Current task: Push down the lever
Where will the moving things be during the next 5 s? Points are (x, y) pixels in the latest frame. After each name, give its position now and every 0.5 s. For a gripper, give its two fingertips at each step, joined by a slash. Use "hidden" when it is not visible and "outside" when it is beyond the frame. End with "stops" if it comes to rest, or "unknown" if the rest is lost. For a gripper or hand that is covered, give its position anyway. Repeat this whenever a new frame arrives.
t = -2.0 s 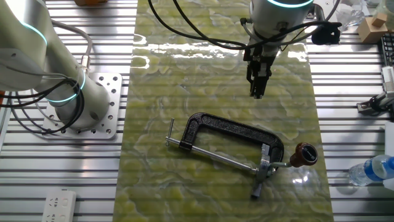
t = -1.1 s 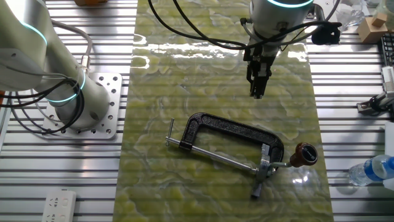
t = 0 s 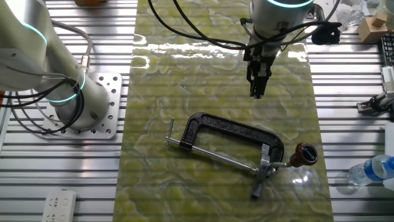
gripper: (251, 62)/(253, 95) (249, 66)/(254, 93) (250, 75)/(252, 86) (252, 81)/(252, 81) (263, 92)/(263, 92) (282, 111)/(282, 111) (283, 125)/(283, 125) stops

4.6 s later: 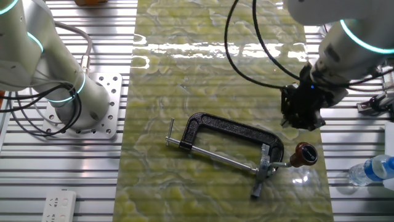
metal lever with brown knob: (299, 157) (299, 157) (299, 157) (297, 164) (295, 174) (295, 174) (294, 179) (292, 184) (291, 189) (287, 195) (283, 201)
gripper: (284, 126)/(284, 126) (284, 126)/(284, 126) (287, 134)/(287, 134) (293, 153)/(293, 153) (294, 167)/(294, 167) (294, 168)/(294, 168) (291, 169)/(291, 169) (288, 172)/(288, 172) (286, 177)/(286, 177) (286, 181)/(286, 181) (285, 185)/(285, 185)

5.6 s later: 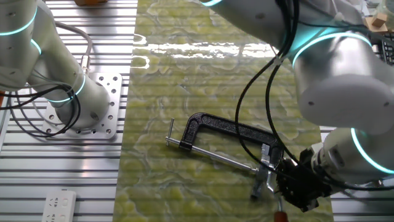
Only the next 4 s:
metal lever with brown knob: (278, 207) (276, 209) (275, 211) (274, 212) stops
gripper: (277, 193)/(277, 193) (277, 197)/(277, 197) (274, 200)/(274, 200) (273, 202)/(273, 202) (272, 203)/(272, 203) (274, 201)/(274, 201) (275, 185)/(275, 185) (272, 147)/(272, 147) (271, 128)/(271, 128)

